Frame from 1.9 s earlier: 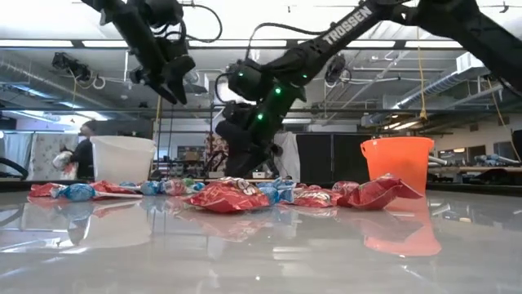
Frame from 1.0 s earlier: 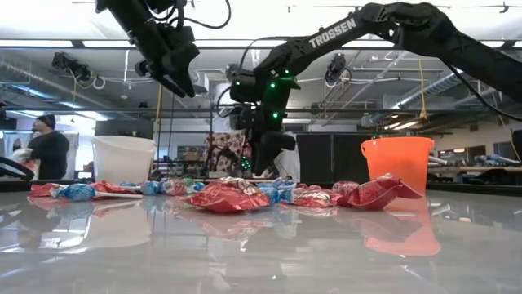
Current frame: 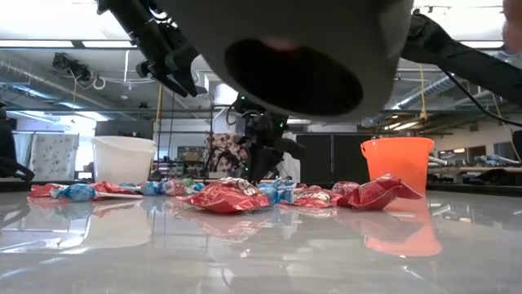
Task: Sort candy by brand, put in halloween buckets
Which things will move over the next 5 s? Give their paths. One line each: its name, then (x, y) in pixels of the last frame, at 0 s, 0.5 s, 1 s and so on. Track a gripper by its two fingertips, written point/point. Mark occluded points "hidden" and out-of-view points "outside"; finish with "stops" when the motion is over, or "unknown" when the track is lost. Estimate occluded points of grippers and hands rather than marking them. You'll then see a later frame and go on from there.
small red candy packet: hidden hidden hidden hidden hidden (198, 113) (159, 112) (136, 131) hidden hidden hidden
robot's left gripper: (187, 95)/(196, 95) (203, 122)/(212, 121) (222, 166)/(232, 164) (222, 186)/(232, 187) (220, 178)/(221, 178) (192, 101)/(193, 101) (154, 105)/(155, 105) (131, 133)/(132, 133) (134, 137)/(144, 140) (181, 109)/(189, 110) (167, 139)/(173, 139)
robot's right gripper: (255, 180)/(249, 178) (271, 174)/(269, 174) (297, 152)/(297, 153) (300, 138)/(300, 138) (307, 61)/(307, 61) (319, 74)/(319, 74) (296, 109)/(295, 110) (270, 129)/(269, 130) (267, 131)/(268, 132) (274, 140)/(277, 140) (270, 96)/(273, 98)

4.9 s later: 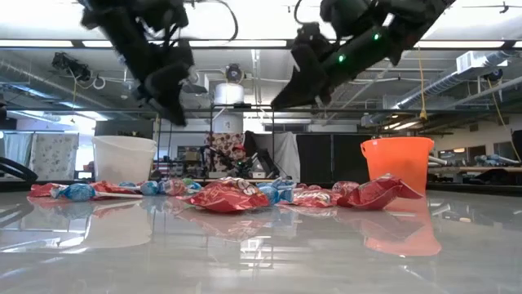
small red candy packet: (104, 185) (104, 185) (104, 185) (105, 180) (127, 141) (135, 123) (126, 132) hidden hidden hidden hidden
robot's left gripper: (179, 127)/(185, 127) (141, 160)/(149, 161) (112, 183)/(118, 187) (110, 183)/(111, 184) (137, 134)/(137, 134) (133, 121)/(133, 121) (129, 133)/(134, 134) (161, 126)/(170, 127) (162, 157)/(169, 158) (144, 185)/(154, 189) (158, 171)/(159, 171)
robot's right gripper: (273, 106)/(276, 108) (266, 85)/(268, 88) (272, 76)/(275, 79) (275, 78)/(279, 81) (276, 80)/(279, 83) (278, 85)/(282, 88) (281, 92)/(284, 95) (282, 97)/(284, 100) (282, 98)/(284, 102) stops

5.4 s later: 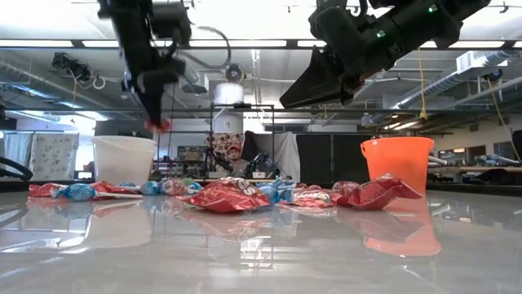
small red candy packet: (157, 126) (139, 113) hidden hidden hidden hidden hidden hidden hidden hidden hidden
red and white candy packet: (152, 188) (152, 188) (152, 188) (152, 188) (152, 188) (153, 188) (155, 187) (157, 187) (160, 187) (161, 183) (157, 169)
robot's left gripper: (158, 124)/(158, 124) (138, 112)/(139, 112) (129, 131)/(134, 134) (150, 122)/(154, 121) (152, 165)/(153, 165) (147, 194)/(149, 200) (149, 165)/(149, 165) (146, 167)/(147, 169) (137, 199)/(143, 200) (144, 198)/(145, 198) (142, 162)/(142, 162)

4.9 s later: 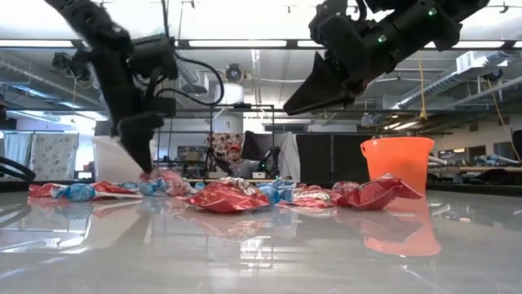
red and white candy packet: (161, 178) (144, 134) (129, 116) (120, 128) hidden hidden hidden hidden hidden hidden hidden
red candy packet: (49, 190) (49, 190) (49, 190) (49, 190) (49, 190) (49, 190) (51, 191) (78, 189) (112, 171) (128, 146) (128, 140)
robot's left gripper: (148, 171)/(148, 171) (148, 120)/(148, 120) (119, 107)/(119, 107) (113, 113)/(119, 118) (121, 99)/(127, 100) (76, 140)/(76, 137) (49, 187)/(54, 191) (64, 198)/(67, 200) (102, 187)/(103, 187) (138, 127)/(139, 126) (156, 104)/(159, 104)
robot's right gripper: (287, 109)/(289, 112) (289, 111)/(291, 113) (291, 114)/(293, 115) (292, 113)/(294, 115) (294, 110)/(296, 113) (292, 97)/(295, 100) (292, 96)/(295, 100) (293, 98)/(296, 102) (276, 79)/(278, 83) (269, 85)/(271, 89) (280, 101)/(281, 105)

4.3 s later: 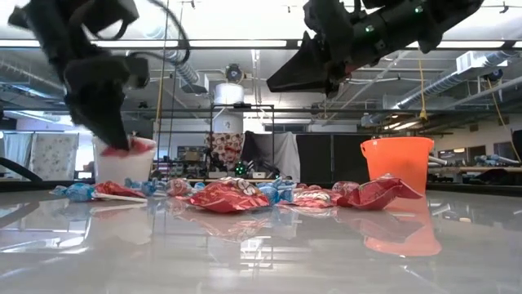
red candy packet: (128, 149) (128, 142) (127, 136) (127, 132) hidden hidden hidden hidden hidden hidden hidden
red candy packet: (117, 190) (117, 190) (117, 190) (117, 190) (117, 190) (117, 190) (117, 190) (97, 188) (153, 133) hidden hidden
blue lollipop: (85, 193) (85, 193) (85, 193) (85, 193) (85, 193) (85, 193) (85, 193) (54, 196) stops
robot's left gripper: (124, 152)/(126, 151) (153, 119)/(155, 119) (138, 118)/(140, 119) (120, 137)/(124, 139) (127, 116)/(136, 121) (138, 111)/(141, 103) (109, 180)/(108, 176) (95, 192)/(91, 195) (150, 133)/(151, 133) (141, 120)/(143, 120) (130, 147)/(131, 148)
robot's right gripper: (270, 83)/(272, 88) (279, 100)/(280, 104) (281, 102)/(283, 106) (286, 104)/(286, 108) (288, 110)/(290, 114) (291, 116)/(293, 119) (290, 113)/(292, 116) (290, 113)/(292, 117) (291, 114)/(293, 118) (297, 122)/(299, 125) (302, 129)/(303, 132)

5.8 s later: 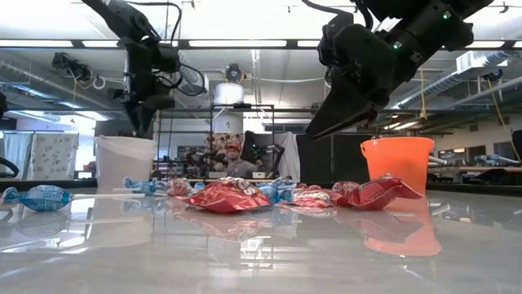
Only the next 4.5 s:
red Skittles packet: (227, 196) (227, 196) (227, 196) (227, 196) (227, 196) (227, 196) (227, 196) (237, 198) (254, 201) (253, 136)
robot's left gripper: (138, 129)/(146, 131) (185, 118)/(189, 116) (225, 117)/(225, 109) (206, 155)/(211, 143) (212, 133)/(211, 116) (224, 154)/(222, 139) (230, 150)/(228, 130) (228, 198)/(235, 189) (242, 242)/(245, 243) (267, 123)/(268, 121)
robot's right gripper: (310, 134)/(312, 137) (308, 134)/(310, 136) (317, 144)/(320, 145) (303, 128)/(307, 128) (302, 128)/(306, 128) (300, 129)/(303, 129) (329, 133)/(331, 132) (357, 138)/(359, 137) (362, 143)/(365, 143) (364, 173)/(365, 172)

